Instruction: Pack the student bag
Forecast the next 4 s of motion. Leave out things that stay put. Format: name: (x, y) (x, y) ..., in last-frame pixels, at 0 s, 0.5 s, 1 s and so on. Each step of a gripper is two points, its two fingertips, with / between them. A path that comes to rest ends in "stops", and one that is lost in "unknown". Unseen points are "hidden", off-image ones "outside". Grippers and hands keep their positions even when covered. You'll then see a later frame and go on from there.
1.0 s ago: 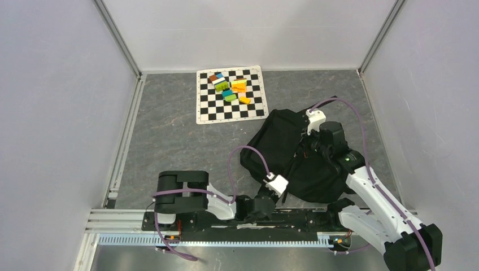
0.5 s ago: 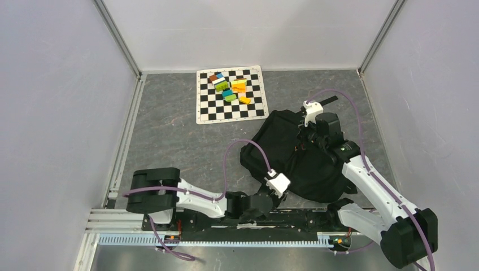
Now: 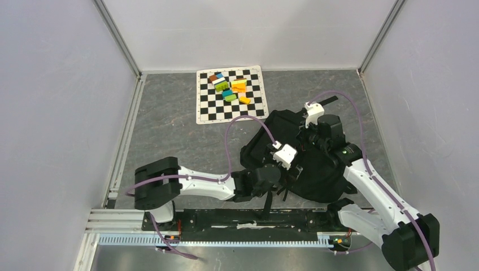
black backpack: (297, 156) (297, 156) (293, 159) (290, 164) (284, 168) (284, 163) (283, 157) stops
robot's left gripper: (282, 154)/(300, 168) (290, 155)/(294, 158) (284, 160)/(284, 160) (277, 164)/(277, 164) (269, 170)/(269, 170) (268, 167)/(268, 167) (264, 150)/(274, 153) (236, 135)/(255, 139) (173, 115)/(195, 110)
robot's right gripper: (298, 136)/(298, 136) (298, 136)/(298, 136) (303, 134)/(303, 134) (305, 131)/(305, 131) (302, 135)/(302, 135) (299, 131)/(299, 131) (292, 113)/(295, 112) (299, 106)/(320, 102) (326, 112)/(352, 112)

